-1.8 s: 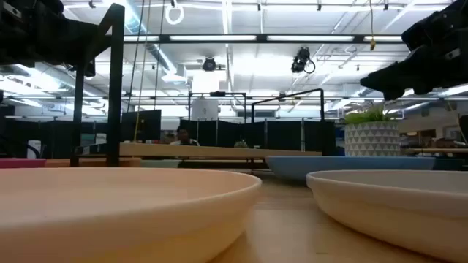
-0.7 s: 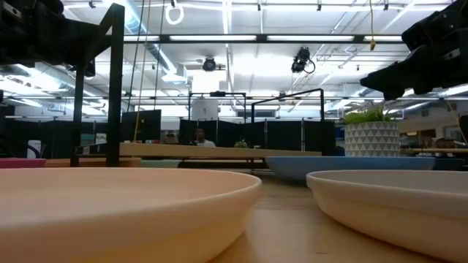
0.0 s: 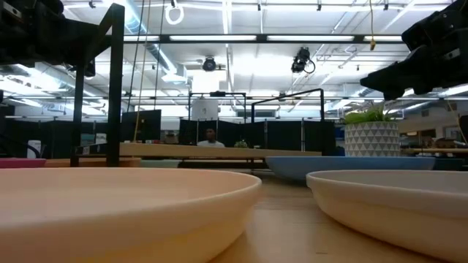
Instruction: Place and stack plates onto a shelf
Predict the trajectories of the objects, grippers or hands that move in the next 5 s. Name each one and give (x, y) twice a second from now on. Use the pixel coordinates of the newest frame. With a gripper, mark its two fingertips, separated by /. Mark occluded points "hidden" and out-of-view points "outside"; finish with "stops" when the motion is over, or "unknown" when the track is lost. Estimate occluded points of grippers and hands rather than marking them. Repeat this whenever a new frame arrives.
blue plate: (350, 169) (350, 169) (350, 169) (350, 169) (350, 169) (350, 169) (347, 155) (322, 118) (283, 110) (267, 131) (267, 140)
robot's left gripper: (115, 44)/(105, 36) (115, 44)/(105, 36) (111, 19)/(101, 6) (106, 2)/outside stops
robot's right gripper: (367, 79)/(360, 83) (367, 77)/(360, 81) (367, 30)/(360, 38) (380, 82)/(367, 88) (417, 123)/(394, 119) (451, 175)/(405, 162) (408, 178)/(401, 176) (392, 98)/(389, 97) (318, 118)/(316, 117) (298, 141)/(297, 140) (300, 147)/(296, 143)

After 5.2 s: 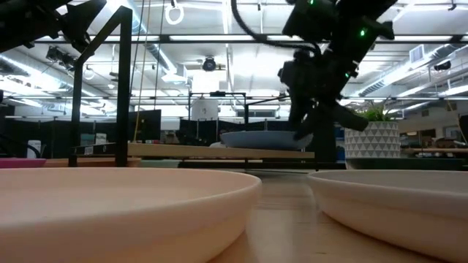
beige plate: (417, 210) (417, 210) (417, 210) (417, 210) (416, 210) (415, 210) (415, 210) (384, 183) (307, 99) (249, 115) (191, 130)
robot's right gripper: (296, 138)/(289, 130) (352, 106)/(327, 109) outside outside outside outside outside outside (380, 114)/(379, 114) (281, 114)/(280, 114) (225, 136)/(223, 136)

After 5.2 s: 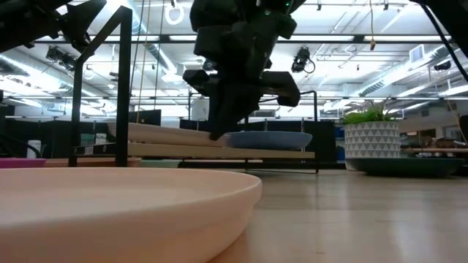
peach plate: (110, 216) (110, 216) (110, 216) (110, 216) (107, 215) (98, 204) (111, 150) (138, 96) (165, 42) (179, 47) (184, 85)
robot's right gripper: (215, 139)/(213, 139) (223, 137)/(214, 135) (267, 121)/(242, 117) (271, 157)/(234, 138) (270, 175)/(233, 144) (250, 196)/(218, 170) (253, 205)/(250, 203) (274, 119)/(273, 118) outside (222, 65)/(222, 65) (236, 100)/(235, 99)

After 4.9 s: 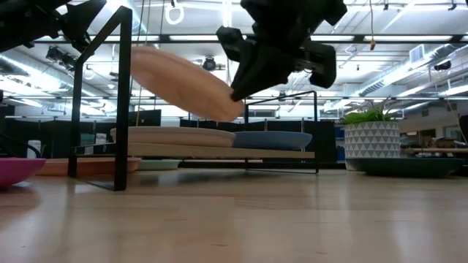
peach plate: (184, 83) (184, 91) (181, 122) (180, 128) stops
dark green plate: (405, 167) (405, 167) (405, 167) (405, 167) (405, 167) (405, 167) (405, 167) (405, 167) (405, 167) (401, 155) (363, 101)
robot's right gripper: (233, 98)/(232, 97) (232, 100)/(231, 100) (223, 125)/(220, 124) (224, 107)/(218, 105) (313, 96)/(307, 96) (379, 132)/(375, 131) (402, 158)/(395, 155) (392, 148)/(388, 146) (403, 172)/(399, 169) (417, 152)/(417, 152) (427, 86)/(426, 86)

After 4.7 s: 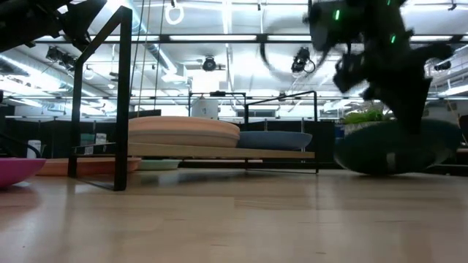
dark green plate: (398, 147) (339, 70) (287, 101) (264, 112) (263, 131) (264, 136) stops
robot's right gripper: (417, 133)/(417, 133) (389, 50)/(387, 51) (320, 101)/(319, 101) (282, 101)/(282, 101) (286, 115)/(282, 114) (257, 90)/(252, 91) (206, 111)/(204, 108) (203, 111)/(202, 109) (209, 116)/(207, 114) (208, 116)/(208, 116) (205, 99)/(205, 99)

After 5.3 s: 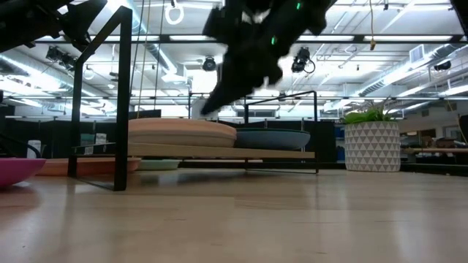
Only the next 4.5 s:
red plate: hidden hidden hidden hidden hidden hidden (443, 172) (389, 126) (297, 74) (263, 105)
robot's right gripper: (203, 111)/(203, 111) (206, 80)/(206, 80) (289, 103)/(287, 104) outside outside outside outside outside (341, 72)/(341, 72) (288, 102)/(288, 101)

